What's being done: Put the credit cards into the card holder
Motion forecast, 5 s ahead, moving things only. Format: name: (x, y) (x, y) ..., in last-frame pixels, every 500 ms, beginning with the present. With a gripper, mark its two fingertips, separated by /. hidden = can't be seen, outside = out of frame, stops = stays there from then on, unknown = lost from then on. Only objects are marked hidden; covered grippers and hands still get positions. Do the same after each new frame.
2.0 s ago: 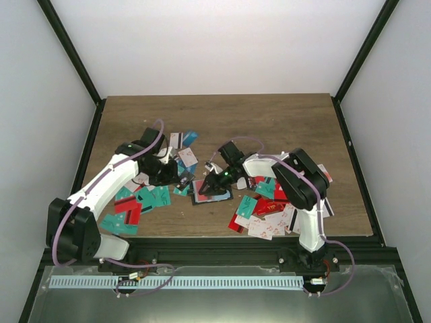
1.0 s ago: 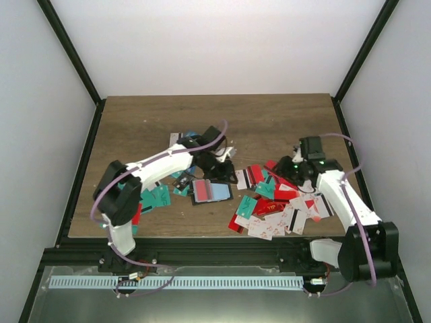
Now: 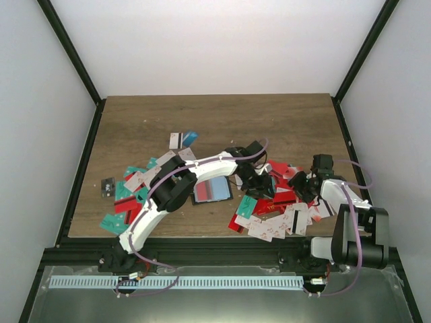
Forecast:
red card with black stripe: (284, 197) (282, 199) (283, 200) (284, 200) (281, 197) (266, 177) (256, 154) (253, 147) (250, 145) (235, 154) (220, 155)
robot's left gripper: (263, 197)/(272, 196) (266, 199)/(276, 197) (270, 201)/(276, 199) (275, 202)/(276, 202) (274, 200)/(274, 199) (259, 177)/(259, 177) (245, 155)/(246, 154) (246, 152)/(246, 151) (243, 150)/(243, 150) (213, 148)/(220, 145) (212, 159)/(213, 157)
robot's right gripper: (288, 184)/(296, 193) (284, 183)/(291, 192) (283, 182)/(290, 191) (282, 182)/(289, 190) (280, 180)/(288, 191) (271, 162)/(281, 174) (262, 153)/(267, 165) (255, 145)/(258, 154) (254, 145)/(254, 146) (239, 156)/(239, 156) (222, 156)/(222, 156)

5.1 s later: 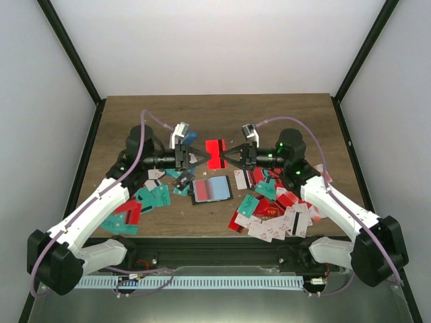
red card with black stripe: (215, 154) (214, 158) (207, 170) (202, 184) (201, 188) (202, 189) (203, 190) (204, 193) (205, 194) (206, 191) (209, 190)
robot's left gripper: (211, 158)/(211, 158) (209, 161)/(209, 161) (205, 172)/(205, 172) (196, 189)/(196, 189) (201, 196)/(201, 196) (206, 192)/(206, 192) (203, 191)/(203, 191) (202, 195)/(203, 195) (204, 196)/(204, 195) (205, 190)/(205, 190) (207, 188)/(207, 188)
robot's right gripper: (220, 155)/(220, 155) (214, 156)/(215, 159) (219, 157)/(226, 163) (228, 164)/(238, 169) (228, 174)/(237, 177) (228, 180)/(235, 182) (229, 186)/(235, 188) (229, 188)/(235, 190) stops

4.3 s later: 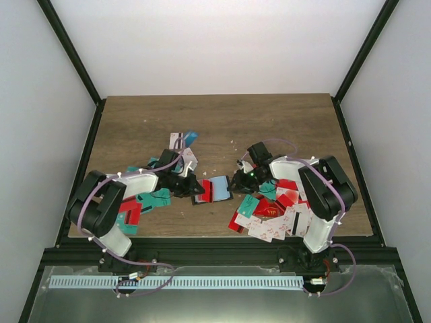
red card with black stripe: (205, 191) (208, 190) (211, 189) (214, 188) stops
robot's left gripper: (204, 192)/(204, 191) (206, 189)/(207, 189) (208, 187)/(208, 187) (212, 188)/(212, 188) (215, 189)/(215, 189) (216, 191)/(216, 191) (213, 194)/(217, 191) (208, 193)/(219, 188) (209, 193)/(210, 192) stops
robot's right gripper: (228, 189)/(234, 191) (229, 189)/(233, 191) (229, 191)/(232, 192) (230, 192)/(232, 192) (229, 192)/(232, 193) (229, 193)/(231, 194) (229, 193)/(231, 195) (228, 190)/(233, 193) (223, 186)/(228, 189) (221, 189)/(226, 192) (220, 191)/(225, 195)

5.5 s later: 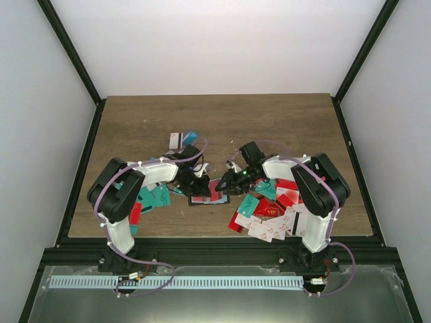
robot's left gripper: (210, 196)/(210, 196) (207, 194)/(208, 194) (197, 181)/(198, 180) (174, 170)/(177, 169) (207, 179)/(210, 179) (253, 189)/(259, 189) (264, 200)/(272, 200) (270, 201)/(279, 200) (273, 201)/(281, 200) (278, 204)/(279, 203) (276, 199)/(277, 199)
robot's right gripper: (216, 190)/(221, 193) (216, 190)/(221, 192) (208, 187)/(213, 189) (185, 173)/(192, 174) (249, 178)/(262, 185) (293, 185)/(305, 197) (300, 199)/(307, 206) (297, 203)/(302, 209) (296, 200)/(300, 206) (294, 199)/(298, 204) (290, 195)/(296, 203)

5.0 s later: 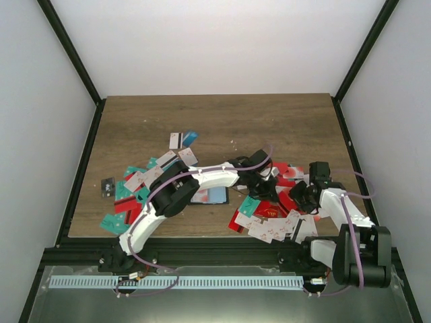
red card with black stripe: (286, 188) (268, 190) (246, 185) (234, 184) (232, 187) (229, 170) (227, 158) (221, 165) (213, 179) (205, 193) (201, 198)
robot's left gripper: (277, 199)/(277, 199) (254, 171)/(255, 171) (226, 175)/(226, 175) (224, 182)/(224, 182) (222, 182)/(224, 182) (203, 162)/(210, 161) (210, 156)/(212, 153) (220, 158)/(221, 156) (221, 162)/(222, 162) (203, 195)/(204, 194) (200, 200)/(200, 200)
robot's right gripper: (290, 195)/(296, 203) (276, 170)/(289, 183) (251, 168)/(260, 173) (235, 185)/(238, 186) (234, 185)/(234, 186) (233, 170)/(233, 170) (231, 157)/(231, 157) (230, 152)/(230, 152) (227, 153)/(229, 156) (230, 177)/(234, 180) (229, 188)/(233, 191)

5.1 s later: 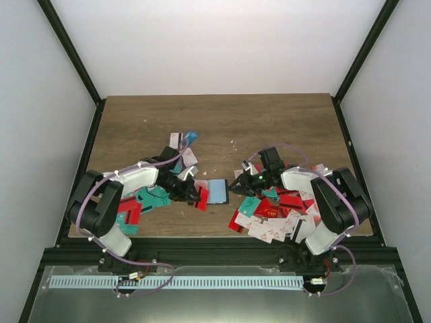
red card with black stripe: (201, 199) (202, 196) (203, 195) (205, 193) (207, 192) (209, 192) (210, 191) (211, 190) (213, 189) (215, 190) (216, 190)
robot's left gripper: (200, 200)/(200, 200) (201, 198)/(201, 198) (201, 197)/(202, 196) (203, 195)/(203, 195) (205, 191)/(205, 191) (206, 191)/(207, 191) (208, 193)/(208, 192) (210, 190)/(210, 190) (213, 191)/(213, 191) (214, 192)/(215, 192) (215, 193)/(216, 192)

